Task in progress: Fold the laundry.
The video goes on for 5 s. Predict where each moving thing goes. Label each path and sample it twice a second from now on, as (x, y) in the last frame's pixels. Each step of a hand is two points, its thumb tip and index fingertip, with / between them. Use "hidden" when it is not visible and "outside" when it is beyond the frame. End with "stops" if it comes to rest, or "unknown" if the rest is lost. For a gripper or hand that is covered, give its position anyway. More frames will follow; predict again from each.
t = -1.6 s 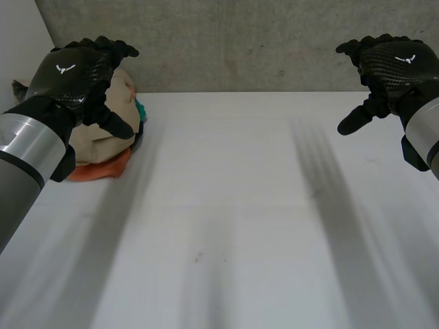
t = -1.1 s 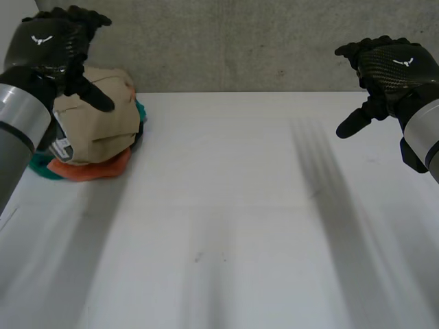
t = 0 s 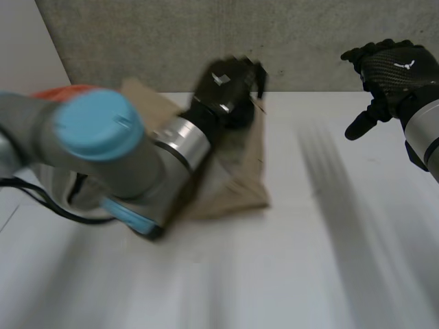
khaki shorts: (198, 156) (205, 186) (221, 199) (251, 185) (275, 174) (278, 172) (273, 155) (263, 136) (259, 144) (254, 151) (250, 174)
left robot hand: (248, 119)/(263, 86) (177, 161)/(203, 117) (154, 190)/(185, 136) (203, 200)/(231, 138) (234, 204)/(259, 140) (192, 186)/(212, 147) (168, 138)/(183, 110) (159, 91)/(171, 66) (168, 133)/(181, 108) (176, 175)/(191, 149) (190, 233)/(205, 209)
right robot hand: (348, 136)/(342, 57) (311, 213)/(298, 139) (300, 235)/(284, 165) (330, 174)/(317, 109) (347, 137)/(336, 80) (315, 197)/(302, 157) (326, 170)/(311, 137) (355, 108)/(338, 76) (345, 136)/(328, 105) (335, 164)/(319, 134) (336, 205)/(318, 177)

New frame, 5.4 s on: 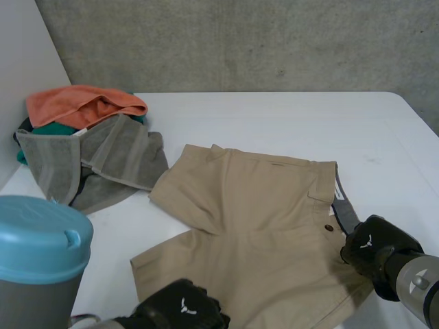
khaki shorts: (250, 237) (247, 184) (250, 188) (288, 197) (268, 194) (270, 200) (269, 203) (267, 204) (266, 204) (280, 182) (383, 141)
left robot hand: (218, 328)/(228, 321) (191, 149)/(208, 120) (199, 149)/(226, 93) (200, 154)/(228, 90) (198, 154)/(225, 86) (242, 178)/(268, 116) (261, 196)/(298, 132) (265, 209)/(320, 140) (266, 216)/(333, 144) (267, 211)/(330, 139) (272, 200)/(345, 121)
right robot hand: (370, 281)/(344, 256) (333, 167)/(320, 141) (338, 193)/(320, 138) (400, 190)/(387, 161) (221, 208)/(211, 188) (290, 192)/(278, 144) (317, 200)/(305, 141) (315, 224)/(304, 165) (307, 239)/(294, 179) (320, 184)/(312, 150) (417, 148)/(421, 123)

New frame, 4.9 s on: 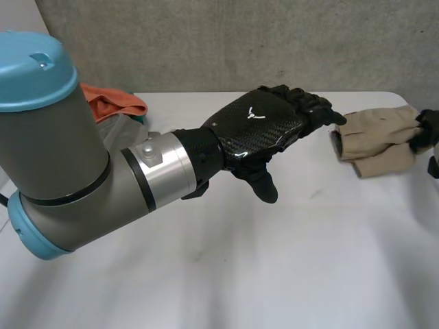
khaki shorts: (378, 141) (402, 143) (403, 147) stops
gray towel: (95, 164) (95, 164) (95, 164) (103, 162) (189, 190) (208, 216) (208, 216) (207, 214) (232, 185) (248, 80) (250, 158)
left robot hand: (272, 200)/(344, 121) (276, 201)/(349, 121) (174, 132)/(201, 61) (147, 120)/(158, 89) (271, 126)/(285, 86) (222, 140)/(250, 62) (116, 171)/(141, 133) (100, 175)/(114, 153) (107, 158)/(118, 136) (112, 47)/(121, 29) (164, 175)/(178, 145)
right robot hand: (412, 146)/(417, 121) (437, 156)/(438, 133) (396, 162)/(381, 106) (378, 192)/(351, 134) (379, 181)/(357, 115) (350, 210)/(323, 148) (276, 272)/(246, 224) (266, 268)/(241, 232) (351, 176)/(327, 143) (382, 46)/(367, 25) (350, 179)/(331, 157)

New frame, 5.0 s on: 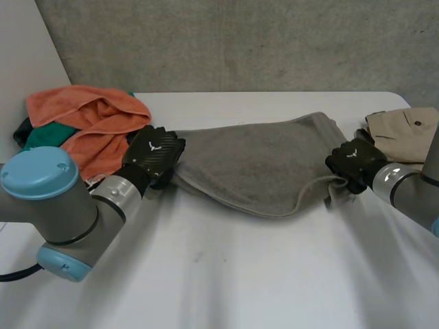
gray towel: (250, 163) (258, 163) (263, 140) (258, 184) (251, 45) (248, 95) (247, 150) (257, 215) (255, 192) (255, 193) (284, 198)
left robot hand: (167, 182)/(180, 152) (158, 167)/(172, 137) (125, 134)/(138, 106) (133, 159)/(144, 135) (95, 38)/(104, 23) (111, 98)/(119, 79) (125, 163)/(134, 139) (92, 263)/(120, 233) (135, 167)/(148, 141) (140, 186)/(160, 140) (139, 195)/(164, 136)
right robot hand: (348, 187)/(329, 164) (356, 205)/(340, 166) (422, 122)/(402, 86) (393, 144)/(374, 119) (411, 30)/(400, 21) (384, 110)/(377, 95) (369, 183)/(362, 165) (424, 238)/(393, 214) (370, 166)/(356, 142) (380, 195)/(367, 165) (386, 211)/(373, 178)

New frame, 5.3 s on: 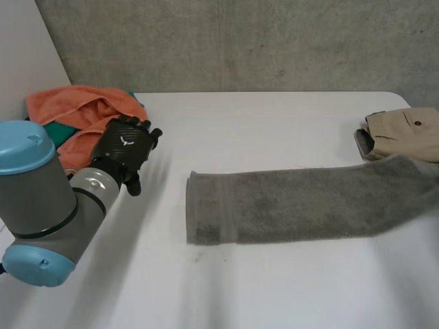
gray towel: (321, 203) (252, 202) (253, 204) (255, 205) (254, 210) (235, 214) (233, 215) (230, 215) (227, 215) (260, 167) (316, 88)
left robot hand: (135, 193)/(160, 132) (138, 188)/(160, 124) (176, 188)/(201, 124) (204, 205)/(224, 147) (164, 200)/(185, 131) (167, 174)/(182, 102) (191, 222)/(204, 157) (213, 212)/(241, 147) (233, 188)/(275, 117) (236, 177)/(282, 103) (227, 158)/(274, 82)
right robot hand: outside (194, 232)/(177, 214) (310, 232)/(281, 179) (322, 240)/(298, 191) (315, 213)/(298, 182) (256, 205)/(226, 144) (255, 231)/(230, 171) (258, 249)/(231, 191) (257, 256)/(224, 199) (284, 196)/(258, 149) (331, 92)/(319, 60)

